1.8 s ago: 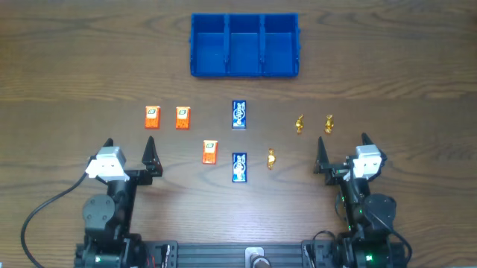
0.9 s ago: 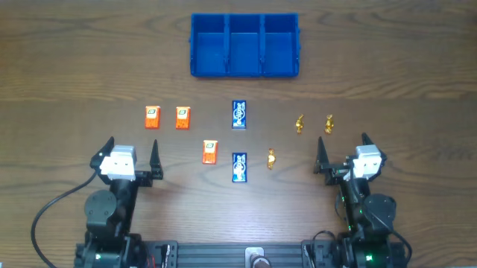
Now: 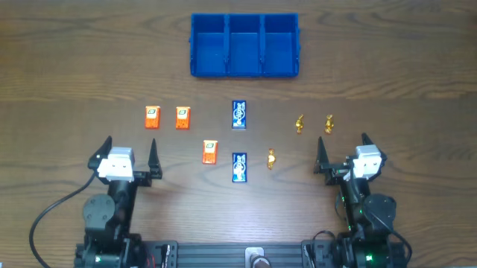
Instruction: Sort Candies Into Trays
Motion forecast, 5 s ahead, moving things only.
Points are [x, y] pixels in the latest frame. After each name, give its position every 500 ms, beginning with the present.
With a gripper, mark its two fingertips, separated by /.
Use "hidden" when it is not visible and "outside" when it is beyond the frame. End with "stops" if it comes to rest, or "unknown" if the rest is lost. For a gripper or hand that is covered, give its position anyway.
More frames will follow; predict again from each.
orange Tic Tac box: [152, 117] [152, 117] hidden hidden hidden hidden hidden hidden [213, 57] stops
robot's left gripper: [116, 132]/[158, 138] [101, 127]/[144, 129] [135, 113]/[169, 115] [142, 112]/[172, 114] [145, 111]/[164, 112] [150, 104]/[161, 105] [200, 6]/[213, 8] [205, 27]/[229, 28] [172, 54]/[204, 54] [177, 111]/[203, 112] [177, 116]/[201, 116]

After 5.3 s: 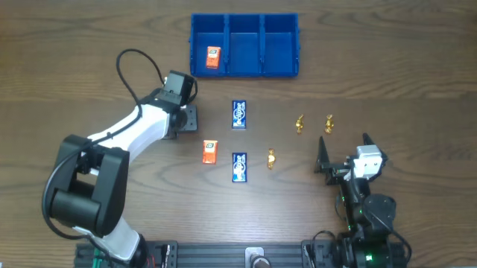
robot's left gripper: [179, 114]/[196, 114] [186, 103]/[197, 103] [210, 15]/[222, 16] [206, 33]/[221, 32] [210, 47]/[243, 50] [198, 148]/[224, 148] [203, 150]/[228, 151] [211, 151]/[222, 151] [225, 93]/[237, 94] [202, 24]/[215, 23] [202, 32]/[225, 31]

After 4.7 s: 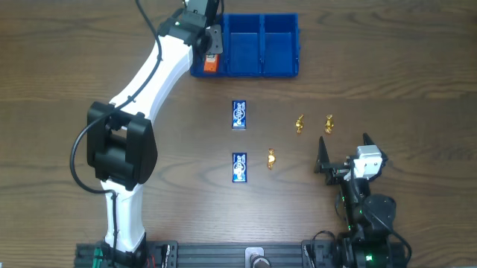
robot's left gripper: [205, 34]/[217, 34] [188, 27]/[215, 25] [80, 67]/[130, 66] [102, 127]/[144, 127] [114, 134]/[153, 135] stops
robot's right gripper: [323, 138]/[363, 134] [323, 138]/[363, 134] [323, 138]/[363, 134] [323, 138]/[363, 134] [323, 138]/[363, 134] [323, 138]/[363, 134] [302, 136]/[335, 126] [235, 142]/[270, 134] [222, 170]/[256, 165] [222, 169]/[255, 167] [228, 169]/[251, 169]

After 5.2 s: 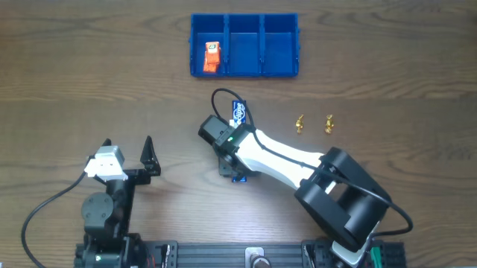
blue Eclipse gum pack: [239, 167] [242, 130] [245, 92] [248, 54] hidden [248, 54] hidden hidden [248, 54] stops
blue Eclipse gum pack: [238, 115] [238, 115] [238, 115] [238, 115] [238, 115] [238, 115] hidden hidden [247, 59] stops
robot's right gripper: [233, 168]/[246, 168] [234, 85]/[248, 84] [237, 30]/[249, 30] [231, 33]/[257, 31] [226, 102]/[252, 101] [235, 114]/[245, 115] [240, 10]/[254, 11] [238, 34]/[252, 34] [252, 37]/[283, 36] [265, 155]/[289, 154] [259, 158]/[280, 158]

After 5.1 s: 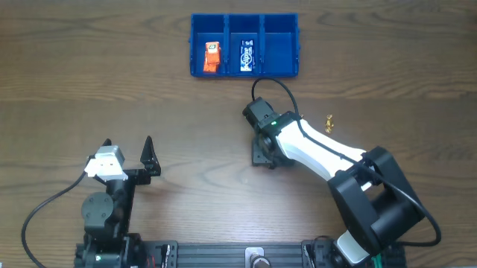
gold-wrapped candy: [300, 124] [300, 124] [300, 124] hidden hidden hidden hidden hidden hidden [277, 50] [277, 50]
robot's right gripper: [260, 158]/[278, 158] [266, 158]/[272, 158] [291, 21]/[297, 22] [279, 37]/[295, 37] [293, 114]/[309, 115] [293, 121]/[307, 123] [289, 116]/[294, 116] [281, 28]/[286, 28] [272, 36]/[296, 36] [330, 113]/[354, 117] [322, 121]/[342, 125]

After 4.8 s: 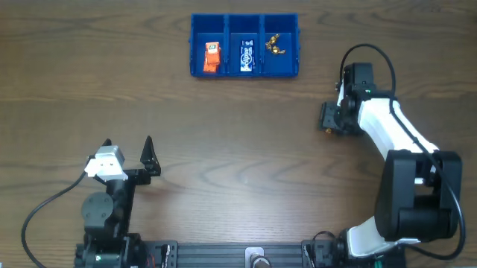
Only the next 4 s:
gold-wrapped candy: [329, 124] [329, 124] hidden hidden hidden [288, 63] stops
robot's right gripper: [324, 120]/[345, 124] [321, 122]/[341, 125] [326, 122]/[336, 124] [303, 85]/[309, 85] [276, 32]/[282, 32] [274, 33]/[297, 34] [349, 83]/[396, 89] [323, 136]/[363, 133] [320, 138]/[359, 135]

